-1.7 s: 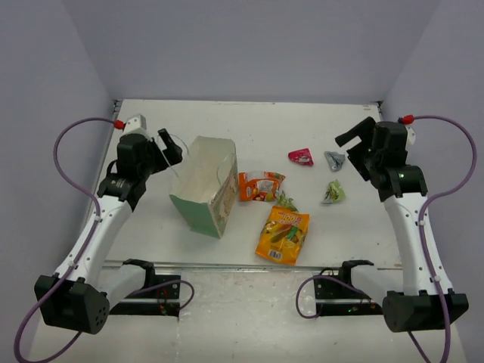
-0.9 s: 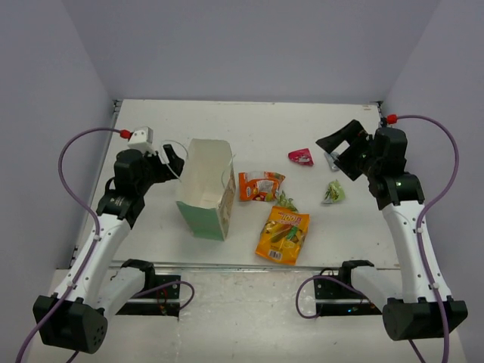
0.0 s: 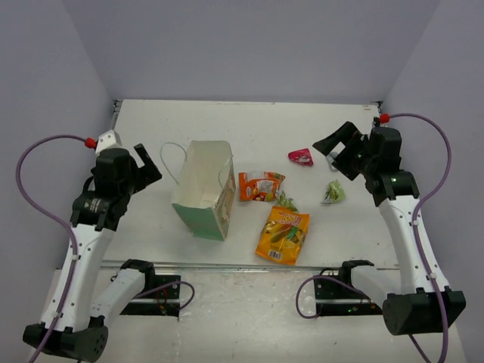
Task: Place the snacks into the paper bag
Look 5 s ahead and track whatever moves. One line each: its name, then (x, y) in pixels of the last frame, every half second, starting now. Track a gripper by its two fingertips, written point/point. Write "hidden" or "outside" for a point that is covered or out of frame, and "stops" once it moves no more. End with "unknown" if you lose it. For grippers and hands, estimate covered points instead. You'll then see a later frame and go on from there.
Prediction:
green paper bag: (205, 190) (205, 190) (201, 187) (193, 178) (187, 164) (188, 161) (192, 160) (200, 160) (208, 163) (211, 169) (215, 176)
large yellow-orange candy bag: (283, 235) (283, 235) (283, 235) (283, 235) (283, 235) (282, 234) (278, 190) (249, 122) (214, 86) (211, 107) (222, 122)
robot's left gripper: (128, 181)/(155, 167) (160, 174)/(185, 172) (165, 188)/(190, 187) (172, 180)/(172, 180) (167, 167)/(167, 167) (169, 166)/(169, 166) (170, 166)/(170, 166) (178, 164)/(178, 164) (189, 153)/(190, 154) (191, 162)/(192, 162) (196, 168)/(197, 168)
robot's right gripper: (315, 144)/(333, 161) (312, 147)/(329, 163) (311, 153)/(329, 168) (297, 165)/(318, 178) (293, 189)/(315, 200) (290, 221)/(312, 234) (289, 210)/(290, 210) (260, 84)/(260, 84) (218, 75)/(219, 75) (221, 103)/(221, 103) (230, 107)/(230, 107)

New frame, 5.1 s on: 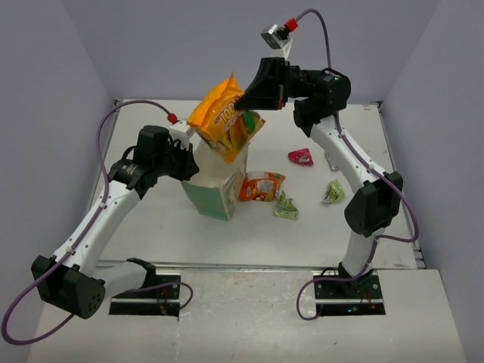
green paper bag: (216, 177) (219, 172) (221, 169) (225, 167) (226, 166) (221, 164) stops
large yellow-orange candy bag: (225, 119) (219, 125) (216, 148) (224, 161) (228, 166) (225, 165) stops
orange and silver snack bag: (260, 186) (263, 186) (264, 186) (267, 187) (268, 188) (268, 188) (268, 188) (266, 188) (268, 182) (280, 135) (263, 102)
robot's left gripper: (198, 169)/(198, 169) (203, 169)/(203, 169) (204, 169)/(204, 169) (208, 163)/(208, 163) (207, 164)/(207, 164) (200, 162)/(200, 162) (195, 165)/(195, 165) (183, 163)/(205, 164) (183, 149)/(209, 152) (186, 132)/(212, 135) (182, 118)/(209, 120)
robot's right gripper: (234, 106)/(233, 106) (223, 116)/(223, 116) (216, 126)/(216, 127) (226, 114)/(216, 116) (263, 108)/(258, 111) (273, 146)/(289, 159) (281, 180)/(302, 192) (273, 180)/(293, 192) (277, 183)/(277, 183) (294, 138)/(295, 138) (285, 95)/(285, 95)

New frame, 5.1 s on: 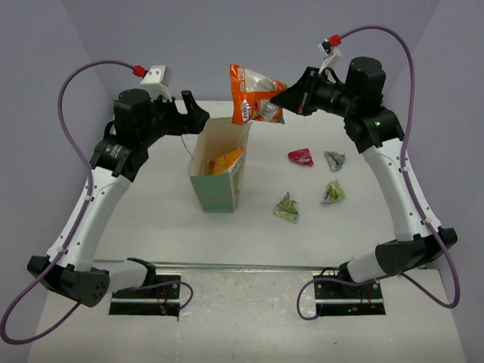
orange and silver snack bag: (257, 95) (228, 99) (214, 122) (216, 158) stops
small pale green snack packet: (286, 209) (286, 209) (286, 209) (286, 209) (286, 209) (286, 209) (285, 209) (283, 208) (279, 166) (259, 76) (234, 139)
robot's left gripper: (181, 113)/(208, 114) (154, 94)/(184, 90) (148, 94)/(179, 89) (156, 95)/(187, 92) (156, 103)/(187, 99) (165, 115)/(194, 112) (160, 109)/(190, 106) (157, 104)/(188, 103) (154, 104)/(186, 104) (149, 106)/(182, 107) (148, 106)/(181, 106)
robot's right gripper: (272, 99)/(272, 99) (246, 90)/(246, 90) (227, 101)/(228, 101) (224, 97)/(230, 96) (278, 129)/(297, 130) (282, 177)/(306, 184) (283, 197)/(307, 203) (277, 200)/(298, 205) (280, 160)/(280, 161) (255, 66)/(256, 65) (223, 93)/(234, 90)

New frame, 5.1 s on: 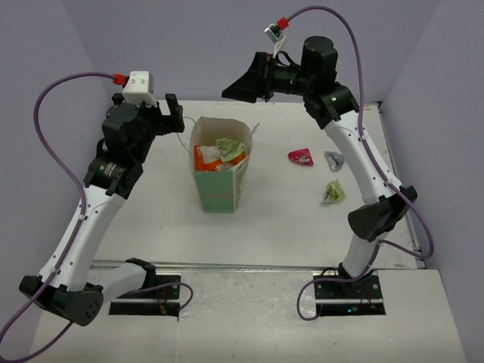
small pale green snack packet: (230, 149) (232, 141) stops
small pink snack packet: (301, 157) (301, 157) (301, 157) (301, 157) (303, 156) (307, 156) (310, 156) (306, 163) (296, 177) (283, 163) (279, 123)
robot's left gripper: (148, 106)/(181, 106) (148, 106)/(181, 106) (148, 107)/(181, 108) (152, 106)/(184, 108) (157, 106)/(190, 111) stops
robot's right gripper: (223, 93)/(233, 90) (278, 83)/(298, 94) (287, 141)/(309, 153) (293, 158)/(315, 170) (301, 158)/(316, 166) (309, 153)/(312, 155) (302, 150)/(316, 158) (309, 161)/(309, 161) (291, 178)/(291, 178) (288, 183)/(288, 183) (288, 103)/(288, 103)

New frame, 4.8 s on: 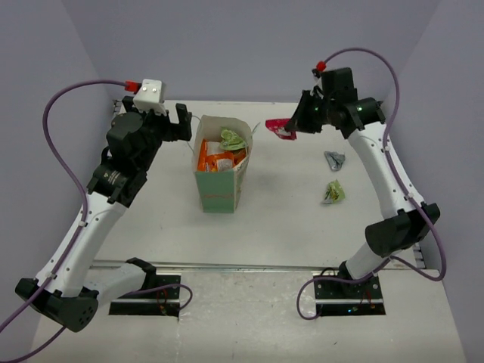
small pink snack packet: (281, 129) (272, 143) (267, 183) (267, 183) (267, 183) (267, 182) (267, 147) (261, 66) (226, 139) hidden hidden
robot's right gripper: (287, 126)/(287, 126) (266, 78)/(266, 78) (268, 148)/(288, 158) (267, 169)/(288, 181) (268, 171)/(290, 182) (275, 176)/(278, 177) (285, 134)/(285, 134) (278, 54)/(278, 54) (227, 96)/(239, 95) (273, 80)/(297, 87) (314, 131)/(336, 145)

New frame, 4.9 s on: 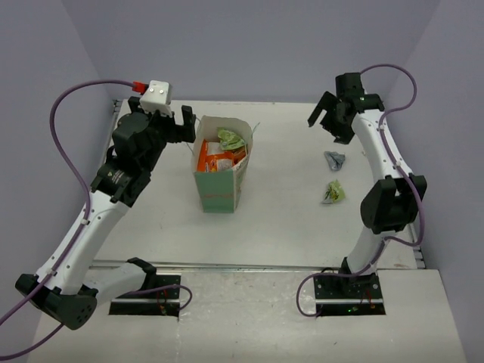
small silver-blue snack packet: (334, 160) (334, 160) (334, 160) (330, 158) (298, 123) (243, 66) (223, 110) (211, 145) (203, 168) stops
robot's left gripper: (162, 109)/(194, 115) (158, 108)/(192, 114) (158, 108)/(191, 114) (158, 108)/(192, 114) (161, 109)/(194, 115) (161, 109)/(194, 115) (152, 108)/(186, 111) stops
robot's right gripper: (312, 126)/(335, 140) (322, 147)/(343, 160) (329, 149)/(349, 161) (337, 160)/(338, 160) (319, 108)/(320, 108) (237, 69)/(237, 69) (212, 109)/(217, 109) (239, 76)/(252, 75) (316, 145)/(336, 163) (321, 184)/(342, 200) (321, 191)/(342, 203)

